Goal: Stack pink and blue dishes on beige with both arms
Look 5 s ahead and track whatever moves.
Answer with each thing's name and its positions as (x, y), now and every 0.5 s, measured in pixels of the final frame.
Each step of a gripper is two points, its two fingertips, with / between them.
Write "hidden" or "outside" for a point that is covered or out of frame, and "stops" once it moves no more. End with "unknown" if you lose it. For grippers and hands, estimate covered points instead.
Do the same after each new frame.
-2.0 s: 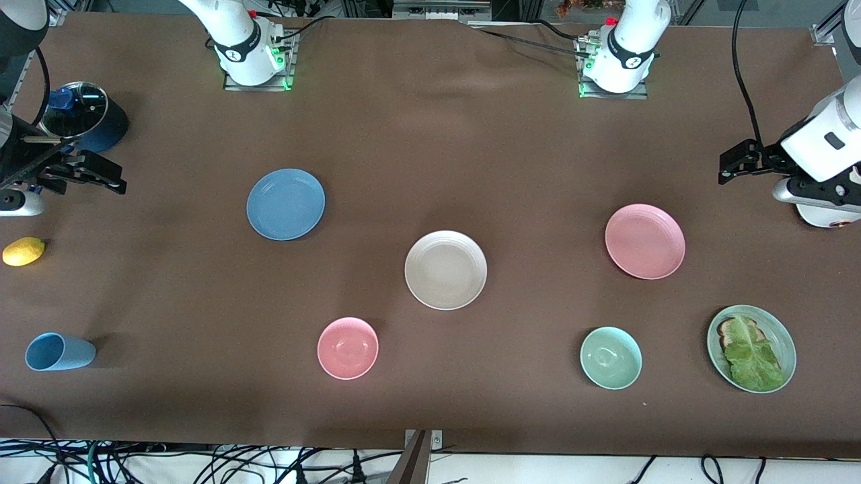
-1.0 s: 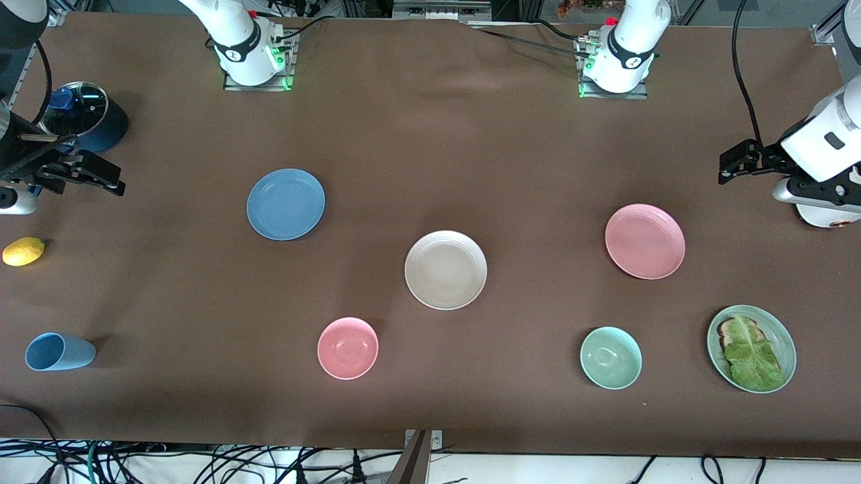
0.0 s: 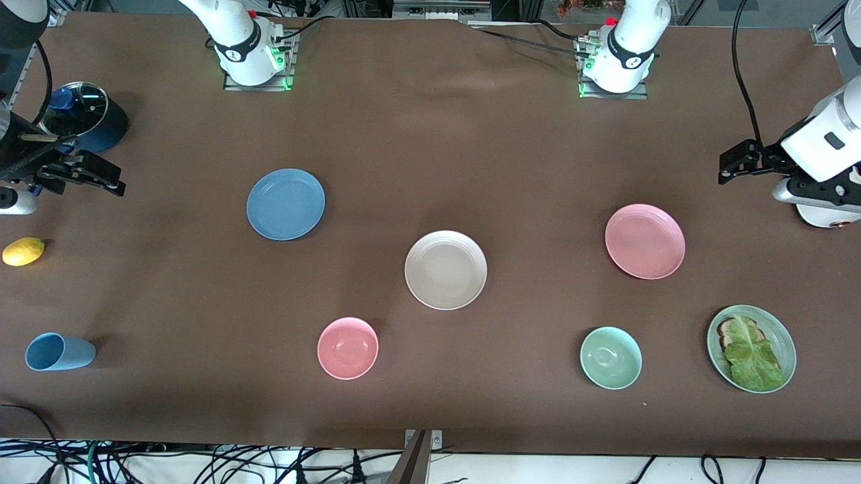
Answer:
robot's left gripper: (722, 179)/(777, 187) (722, 179)/(777, 187) (722, 179)/(777, 187) (722, 179)/(776, 187) (716, 184)/(769, 192) (682, 225)/(724, 225) (664, 246)/(701, 246) (670, 241)/(704, 244) (669, 238)/(687, 240) (677, 241)/(679, 241) (672, 240)/(674, 240)

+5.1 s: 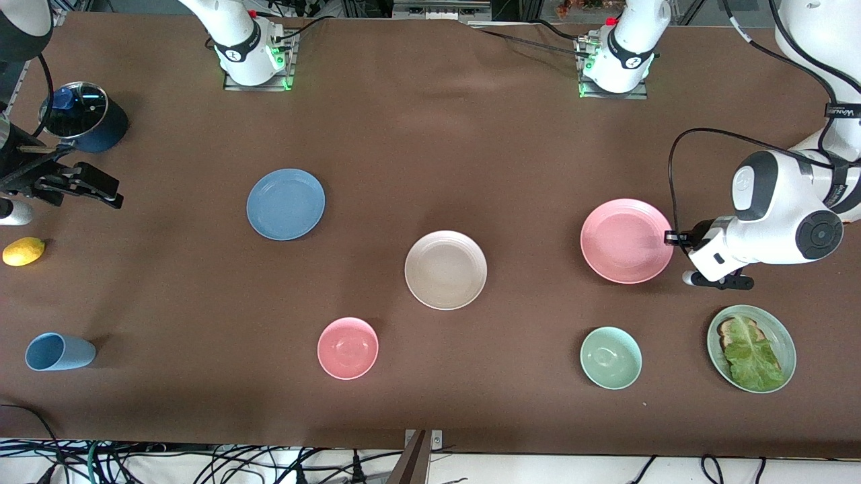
pink plate: (627, 241) (558, 252) (494, 265) (462, 271) (448, 271) stops
blue plate: (285, 204) (285, 204) (285, 204) (285, 204) (285, 204) (285, 204) (285, 204) (286, 206) (288, 217) (311, 229) (337, 241)
robot's left gripper: (668, 241)/(670, 241) (602, 244)/(604, 244) (532, 254)/(534, 253) (494, 259)/(496, 259) (485, 259)/(491, 258) (491, 268)/(521, 260) (543, 269)/(580, 261) (610, 261)/(649, 258) (672, 248)/(714, 249) (713, 207)/(761, 214) (743, 178)/(798, 185)
robot's right gripper: (64, 201)/(119, 203) (97, 202)/(149, 202) (139, 212)/(185, 211) (176, 221)/(216, 220) (201, 210)/(237, 210) (223, 211)/(256, 212) (235, 213)/(264, 213) (246, 215)/(261, 215) (249, 216)/(251, 216) (223, 226)/(225, 226) (277, 239)/(279, 239)

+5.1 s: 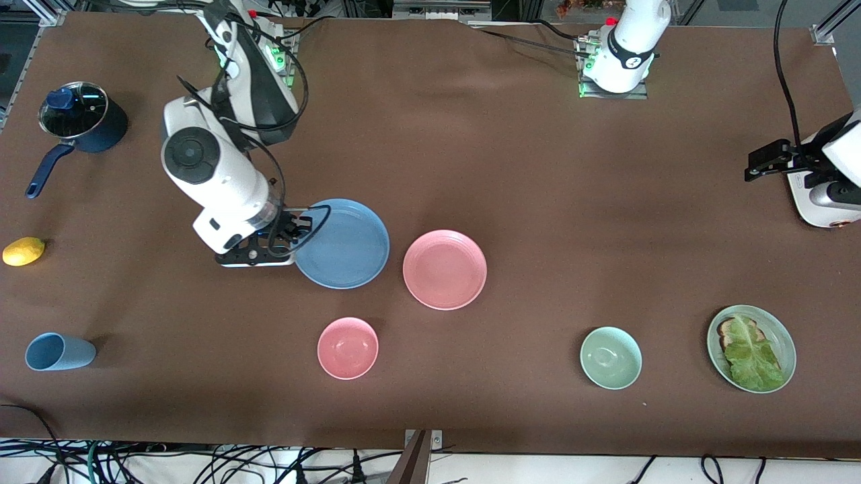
blue plate: (342, 243) (396, 245) (437, 249) (443, 260) (447, 267) stops
robot's left gripper: (748, 175)/(804, 181) (746, 164)/(804, 172) (745, 162)/(803, 172) (733, 165)/(792, 177) (734, 167)/(792, 179) stops
robot's right gripper: (291, 240)/(293, 239) (374, 231)/(376, 231) (398, 235)/(400, 235) (403, 247)/(405, 247) (408, 253)/(410, 253) (406, 253)/(412, 254) (391, 247)/(416, 252) (317, 262)/(357, 268) (204, 251)/(251, 256) (94, 180)/(146, 182) (81, 168)/(134, 167)

